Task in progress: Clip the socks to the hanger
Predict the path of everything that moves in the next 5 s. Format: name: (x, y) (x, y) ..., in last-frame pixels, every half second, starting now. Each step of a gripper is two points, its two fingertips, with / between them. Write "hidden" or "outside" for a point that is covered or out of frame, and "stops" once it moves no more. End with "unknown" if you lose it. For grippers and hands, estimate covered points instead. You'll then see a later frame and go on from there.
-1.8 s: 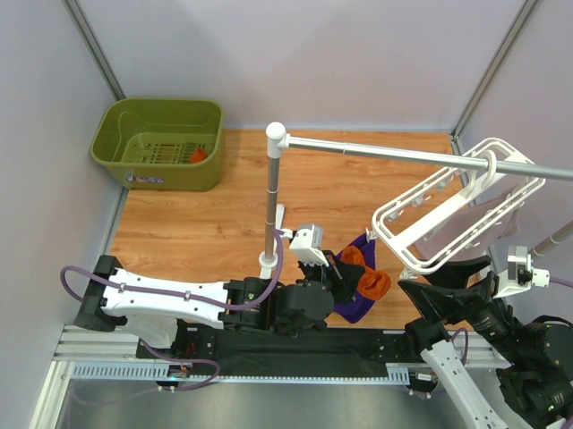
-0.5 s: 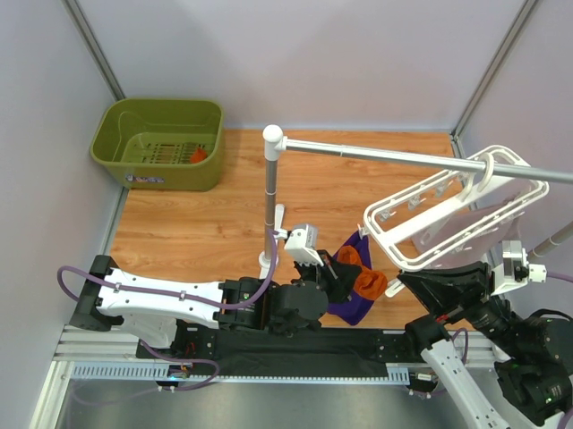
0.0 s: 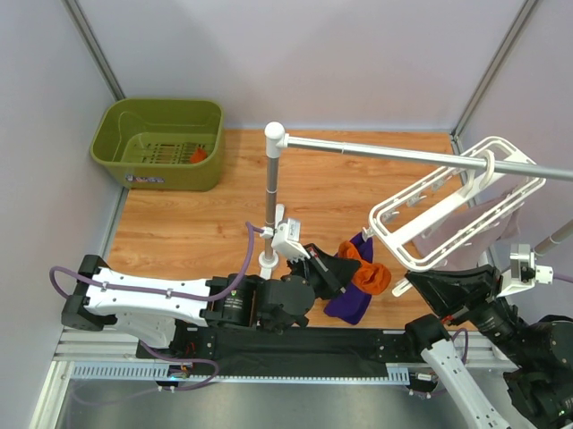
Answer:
orange sock: (366, 270) (380, 265) (380, 267) (380, 265) (380, 260) (383, 258) (407, 276) (421, 288) (416, 284) (417, 280) (409, 245)
white clip hanger: (457, 205) (463, 198) (478, 196) (486, 194) (489, 193) (486, 200) (483, 204) (481, 207) (482, 207) (482, 207) (483, 202)
purple sock: (352, 282) (355, 275) (361, 270) (363, 269) (364, 267) (363, 268) (362, 271) (362, 272) (362, 268) (362, 267) (361, 272)
pale pink cloth: (466, 232) (467, 231) (478, 232) (484, 232) (485, 233) (486, 238) (487, 245) (488, 251) stops
robot's left gripper: (357, 261)/(357, 261) (373, 256)/(373, 256) (374, 258)/(374, 258) (380, 258)/(380, 258) (384, 256)/(384, 256) (385, 256)/(385, 256) (350, 268)/(367, 263) (346, 294)/(362, 305) (406, 323)/(413, 340) (438, 288)/(450, 306) (412, 253)/(426, 267)
robot's right gripper: (409, 271)/(409, 271) (410, 261)/(410, 261) (414, 255)/(414, 255) (411, 252)/(411, 252) (409, 250)/(409, 250) (402, 257)/(408, 255) (411, 277)/(429, 269) (459, 296)/(479, 289) (473, 261)/(484, 262) (476, 259)/(482, 258) (448, 263)/(459, 261)

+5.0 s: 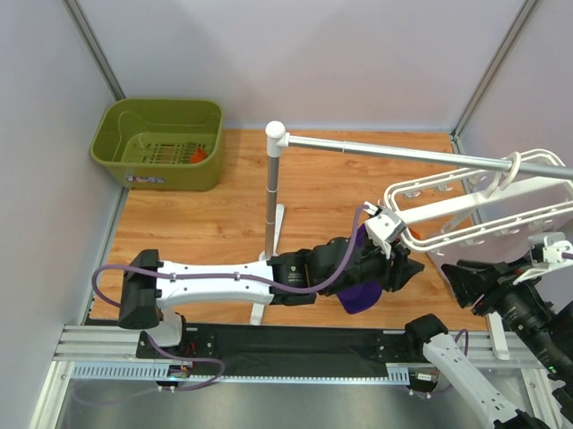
orange sock: (408, 241) hidden (389, 245) (400, 271) (364, 293) (387, 283) (403, 270) (406, 274) (409, 286) (411, 280) (412, 274)
white clip hanger: (483, 201) (483, 199) (484, 201) (484, 204) (464, 210) (461, 209) (462, 208) (469, 211) (474, 213) (473, 207) (473, 201)
purple sock: (361, 273) (358, 264) (359, 264) (361, 261) (349, 275) (343, 283) stops
robot's left gripper: (410, 251)/(424, 265) (396, 238)/(410, 251) (399, 244)/(412, 257) (403, 268)/(410, 282) (414, 281)/(414, 296) (411, 282)/(413, 290) (406, 275)/(410, 282) (406, 272)/(413, 281) (412, 277)/(416, 282) (413, 274)/(416, 277) (414, 270)/(418, 274)
robot's right gripper: (445, 264)/(458, 261) (426, 256)/(448, 250) (426, 245)/(438, 242) (430, 252)/(433, 251) (415, 267)/(417, 266) (414, 269)/(417, 268) (414, 267)/(416, 266) (412, 267)/(414, 266) (414, 268)/(416, 267) (417, 272)/(429, 268) (438, 270)/(444, 271)

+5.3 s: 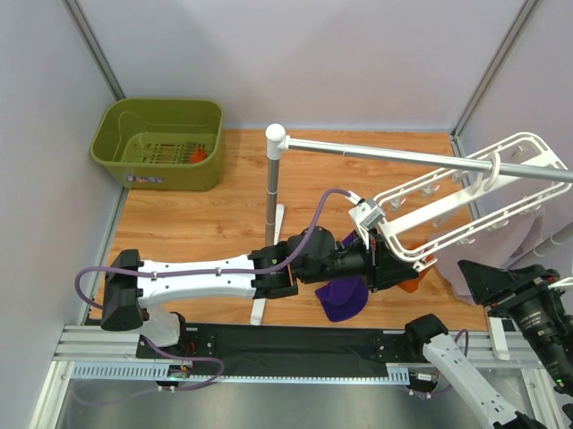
orange sock: (413, 271) (403, 266) (389, 259) (379, 254) (362, 248) (369, 256) (367, 261) (352, 251) (343, 230) (349, 225) (350, 228)
white clip hanger: (473, 198) (471, 199) (469, 197) (463, 194) (458, 196) stops
purple sock: (344, 282) (344, 279) (344, 268) (345, 242) (348, 230) (341, 263) (336, 264) (340, 235) (340, 223) stops
pale pink cloth: (486, 252) (486, 253) (482, 257) (479, 263) (480, 266) (479, 264) (476, 262) (473, 264) (470, 269) stops
robot's left gripper: (414, 269)/(417, 273) (407, 264)/(411, 268) (394, 255)/(398, 259) (374, 230)/(379, 233) (359, 225)/(370, 231) (359, 253)/(364, 260) (419, 305)/(424, 314) (416, 249)/(427, 259) (403, 233)/(415, 243) (400, 224)/(420, 243) (407, 219)/(428, 247)
robot's right gripper: (463, 260)/(469, 262) (465, 259)/(482, 262) (437, 240)/(458, 237) (422, 229)/(428, 228) (421, 231)/(421, 231) (418, 236)/(418, 236) (415, 237)/(415, 237) (438, 238)/(438, 238) (450, 247)/(463, 248) (424, 239)/(445, 236) (428, 232)/(447, 229)

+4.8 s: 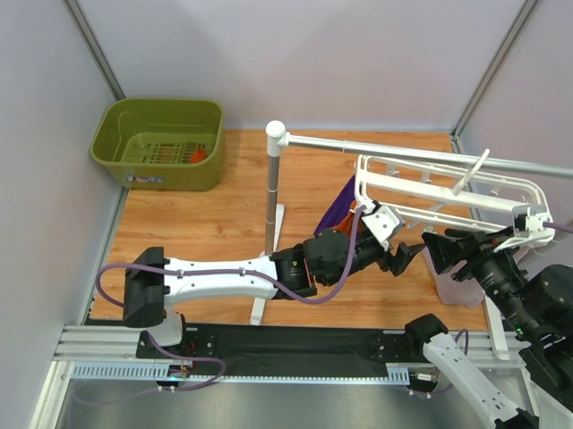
orange sock: (346, 226) (358, 231) (361, 234) (361, 230) (361, 226) (351, 221) (351, 220) (354, 217) (354, 217) (355, 216) (342, 221)
white clip hanger: (455, 197) (457, 196) (457, 198) (458, 201) (461, 202) (469, 208) (472, 208) (474, 209) (473, 207) (477, 213) (474, 207)
purple sock: (339, 219) (341, 230) (342, 242) (344, 239) (349, 238) (353, 241) (354, 241) (354, 241) (354, 241) (355, 241) (357, 236)
pale pink cloth: (471, 269) (471, 267) (471, 268) (472, 269) (473, 270) (477, 284) (476, 293) (476, 295) stops
robot's left gripper: (404, 218)/(426, 245) (414, 219)/(434, 248) (428, 220)/(444, 246) (437, 229)/(441, 235) (437, 243)/(440, 249) (431, 251)/(432, 255) (429, 249)/(430, 252) (431, 250)/(432, 253) (432, 249)/(432, 252) (433, 251)/(433, 254) (416, 259)/(419, 271)
robot's right gripper: (426, 233)/(446, 230) (433, 233)/(450, 230) (435, 237)/(451, 235) (440, 240)/(456, 238) (439, 249)/(457, 245) (417, 251)/(440, 243) (420, 237)/(434, 236) (434, 231)/(445, 233) (430, 228)/(439, 229) (435, 230)/(437, 230) (434, 231)/(435, 231)

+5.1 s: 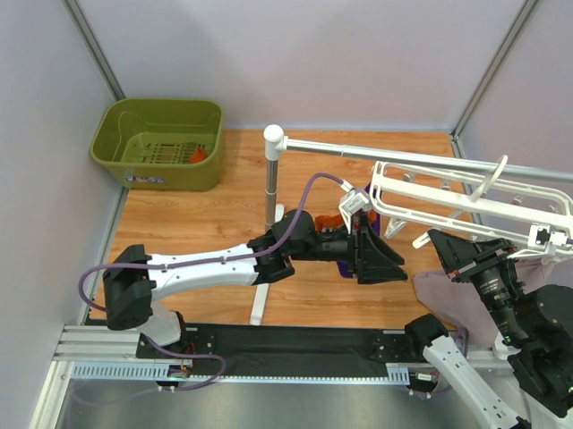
orange sock: (338, 223) (376, 237) (366, 240) (357, 252) (356, 251) (366, 243) (364, 224) (364, 226) (365, 229) (360, 224) (354, 224)
orange sock: (198, 156) (198, 156) (198, 156) hidden (198, 156) (196, 157) (194, 159) (189, 140) (188, 128) (191, 137) (214, 189)
purple sock: (357, 234) (353, 236) (350, 239) (342, 243) (339, 244) (346, 238) (359, 228) stops
robot's left gripper: (404, 261)/(407, 275) (316, 263)/(324, 275) (211, 211)/(228, 212) (187, 146)/(204, 142) (168, 124)/(191, 116) (183, 151)/(202, 145) (192, 155)/(192, 155) (185, 118)/(185, 118) (185, 107)/(185, 107) (186, 104)/(186, 104) (200, 154)/(200, 154)
robot's right gripper: (434, 231)/(435, 231) (435, 232)/(435, 232) (430, 237)/(431, 237) (431, 241)/(432, 241) (437, 238)/(438, 238) (441, 233)/(442, 233) (439, 228)/(440, 228) (439, 228)/(439, 228) (439, 228)/(439, 228) (432, 227)/(433, 228) (421, 225)/(422, 225)

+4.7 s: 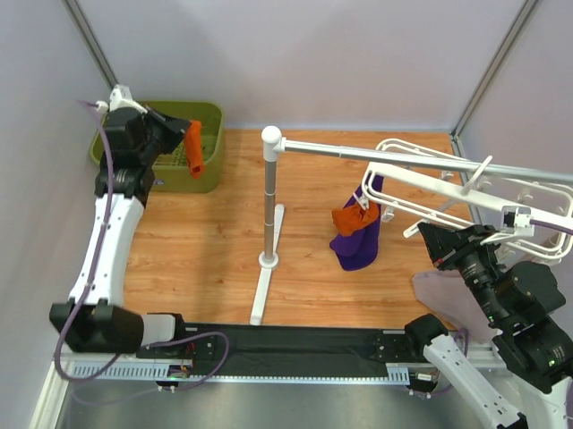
orange sock: (355, 217) (353, 230) (338, 238) (348, 234) (341, 259) (352, 252) (347, 213) (354, 228) (343, 231) (338, 231) (341, 237)
orange sock: (193, 148) (232, 226) (295, 265) (329, 260) (302, 295) (281, 284) (297, 289) (314, 277) (317, 268) (282, 304) (285, 308)
white clip hanger: (468, 197) (466, 198) (448, 200) (440, 200) (440, 198) (454, 189) (465, 194) (458, 199) (447, 195) stops
purple sock: (357, 228) (353, 229) (346, 235) (325, 246) (323, 248) (329, 242) (352, 226) (353, 227) (335, 232) stops
robot's left gripper: (188, 122)/(188, 122) (233, 197)/(233, 197) (303, 236)/(303, 236) (335, 224)/(335, 224) (305, 260)/(305, 260) (281, 256)/(281, 256) (302, 260)/(302, 260) (321, 250)/(321, 250) (325, 235)/(325, 235) (288, 279)/(288, 279) (284, 288)/(297, 279)
robot's right gripper: (424, 224)/(424, 224) (420, 227)/(421, 227) (411, 235)/(412, 235) (409, 240)/(410, 240) (412, 240)/(413, 240) (425, 231)/(425, 231) (422, 223)/(423, 223) (416, 228)/(416, 228) stops

